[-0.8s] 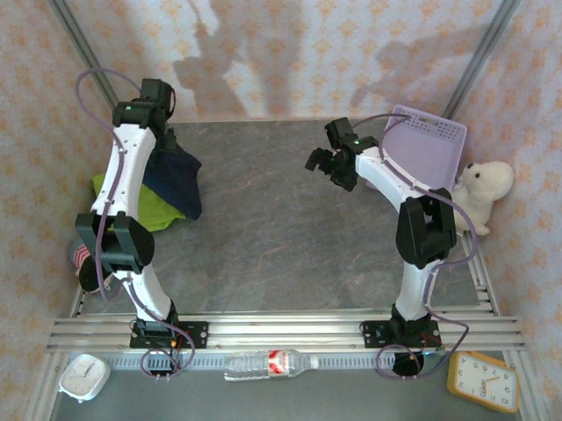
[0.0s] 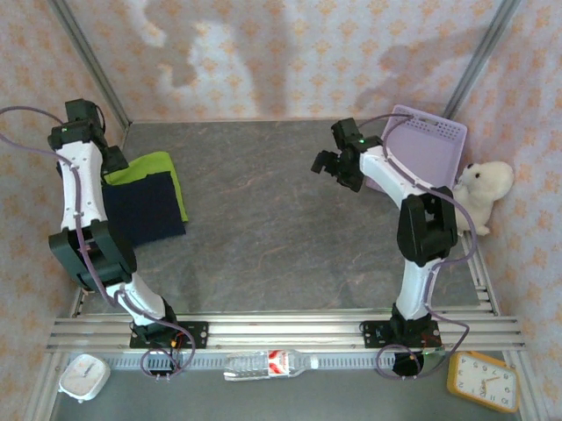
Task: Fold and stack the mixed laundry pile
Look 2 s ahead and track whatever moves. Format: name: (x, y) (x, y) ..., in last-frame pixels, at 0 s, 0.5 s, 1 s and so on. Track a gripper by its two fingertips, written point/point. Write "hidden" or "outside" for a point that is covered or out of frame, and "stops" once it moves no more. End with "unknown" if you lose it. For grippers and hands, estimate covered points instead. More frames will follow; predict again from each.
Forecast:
robot's left gripper: (76, 181)/(112, 168) (134, 204)/(166, 192) (161, 213)/(193, 208) (164, 202)/(195, 197) (163, 199)/(194, 194)
robot's right gripper: (319, 171)/(346, 184) (356, 192)/(387, 197) (379, 212)/(410, 217) (383, 196)/(413, 205) (382, 193)/(411, 201)

